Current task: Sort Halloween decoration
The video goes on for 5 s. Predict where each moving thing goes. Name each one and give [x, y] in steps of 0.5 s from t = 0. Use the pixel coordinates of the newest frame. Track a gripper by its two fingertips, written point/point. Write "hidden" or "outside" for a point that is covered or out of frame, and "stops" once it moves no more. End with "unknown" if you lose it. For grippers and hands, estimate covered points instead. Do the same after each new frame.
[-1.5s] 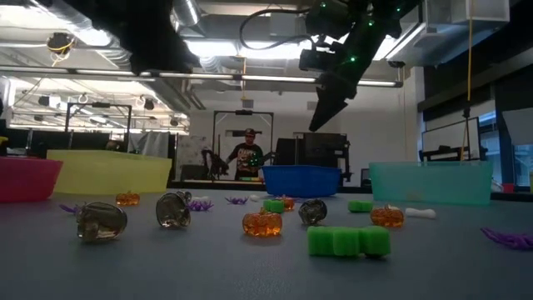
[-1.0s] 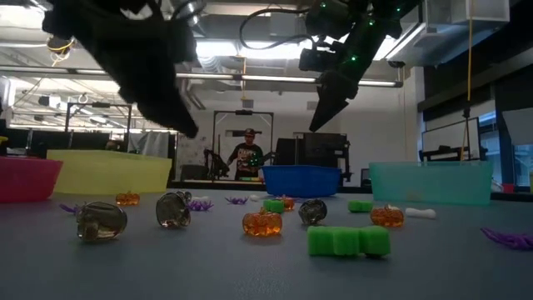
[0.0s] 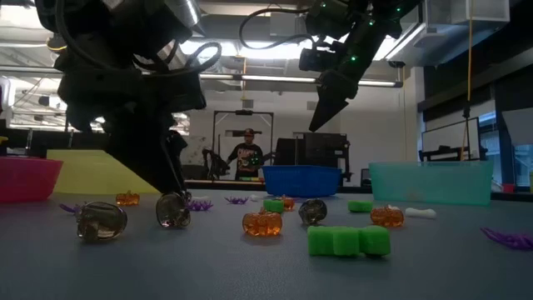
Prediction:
smoky translucent skull: [183, 198] [183, 198] [183, 198] [185, 197] [207, 178] [254, 136] [283, 80] hidden hidden hidden hidden
robot's left gripper: [186, 200]/[179, 198] [185, 205]/[176, 204] [185, 205]/[177, 204] [183, 205]/[179, 204] [204, 189]/[201, 187] [259, 142]/[262, 139] [284, 81]/[289, 78] [304, 101]/[309, 100] [311, 143]/[316, 142] [305, 150]/[316, 149] [305, 128]/[316, 126]
robot's right gripper: [311, 131]/[313, 130] [311, 131]/[313, 130] [311, 131]/[313, 130] [311, 131]/[313, 130] [316, 134]/[317, 132] [327, 138]/[325, 134] [341, 104]/[338, 101] [352, 72]/[350, 72] [354, 72]/[350, 73] [363, 77]/[358, 79] [375, 79]/[368, 83]

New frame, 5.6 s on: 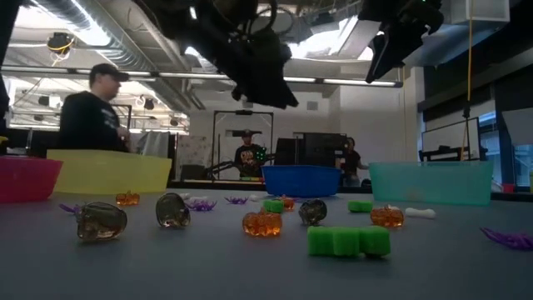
orange translucent pumpkin: [285, 203] [285, 203] [285, 203] [285, 203] [285, 203] [285, 203] [285, 203] [294, 198] [341, 158] [379, 121] [406, 129]
robot's left gripper: [288, 105]/[297, 102] [249, 65]/[254, 55] [225, 59]/[227, 48] [224, 55]/[226, 45] [223, 57]/[224, 47] [221, 58]/[223, 47] [221, 59]/[223, 48] [220, 60]/[221, 50] stops
robot's right gripper: [374, 79]/[368, 83] [348, 83]/[340, 91] [317, 109]/[302, 112] [286, 147]/[272, 146] [288, 192]/[272, 188] [291, 212]/[276, 207] [289, 215]/[281, 212] [303, 209]/[294, 207] [353, 164]/[342, 164] [384, 122]/[375, 122] [409, 133]/[405, 132]

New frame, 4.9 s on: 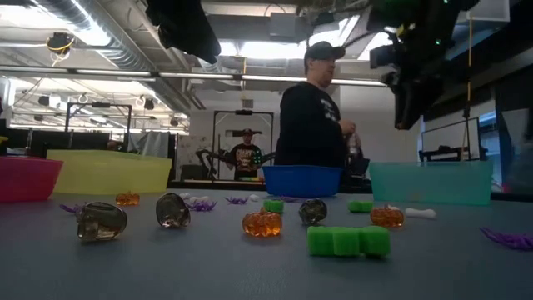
orange translucent pumpkin: [402, 125] [428, 157] [427, 160] hidden hidden hidden hidden hidden hidden hidden hidden
robot's left gripper: [217, 63]/[220, 53] [217, 63]/[221, 53] [218, 63]/[221, 54] [217, 63]/[221, 53] [183, 108]/[184, 98] [140, 161]/[138, 156] [227, 108]/[229, 95] [298, 120]/[300, 111] [311, 148]/[308, 143] [298, 188]/[292, 188] [280, 216]/[270, 218]
robot's right gripper: [405, 130]/[400, 129] [434, 155]/[431, 153] [430, 155]/[427, 153] [430, 156]/[425, 152] [428, 156]/[423, 152] [427, 156]/[422, 152] [415, 154]/[411, 150] [407, 152]/[405, 148] stops

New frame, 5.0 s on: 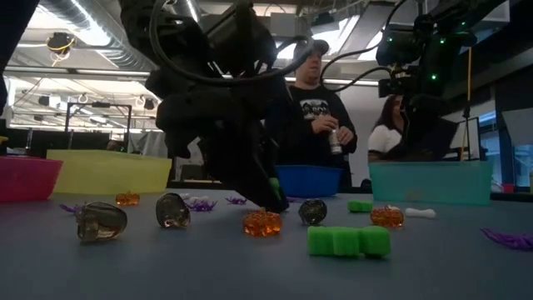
robot's left gripper: [280, 216]/[270, 218] [273, 220]/[266, 221] [272, 220]/[268, 221] [270, 211]/[270, 211] [259, 160]/[258, 159] [203, 108]/[203, 108] [151, 128]/[150, 128] [129, 147]/[129, 148] [131, 148]/[132, 151] [142, 145]/[145, 147] [146, 98]/[150, 93]

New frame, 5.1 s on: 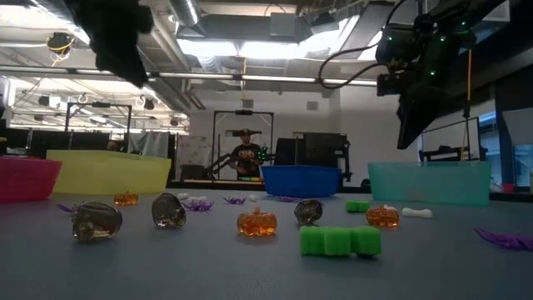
robot's left gripper: [145, 87]/[148, 80] [169, 66]/[167, 53] [173, 58]/[169, 41] stops
robot's right gripper: [401, 148]/[399, 149] [366, 104]/[358, 110] [379, 79]/[365, 92] [387, 110]/[379, 122] [339, 84]/[313, 100] [330, 145]/[301, 151] [316, 180]/[287, 181] [321, 216]/[291, 210] [314, 223]/[286, 218] [304, 226]/[291, 224] [304, 219]/[293, 217]

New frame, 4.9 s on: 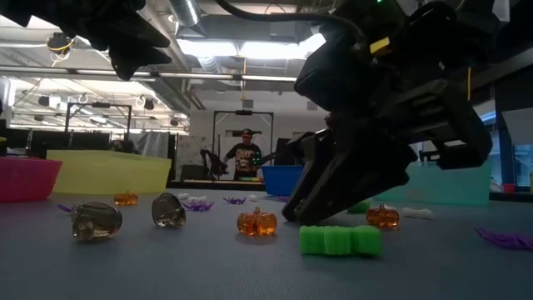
smoky translucent skull: [303, 211] [301, 179] [300, 147] [300, 122] [306, 137] hidden hidden hidden hidden hidden hidden
robot's left gripper: [173, 59]/[169, 43] [173, 58]/[169, 42] [174, 57]/[170, 42] [173, 59]/[169, 43] [173, 59]/[169, 43] [173, 59]/[169, 44] [192, 65]/[188, 52] [214, 110]/[213, 102] [201, 176]/[200, 175] [192, 201]/[194, 202] [193, 202]/[195, 203]
robot's right gripper: [304, 223]/[292, 222] [276, 130]/[268, 135] [271, 89]/[269, 88] [297, 129]/[296, 127] [303, 141]/[303, 139] stops

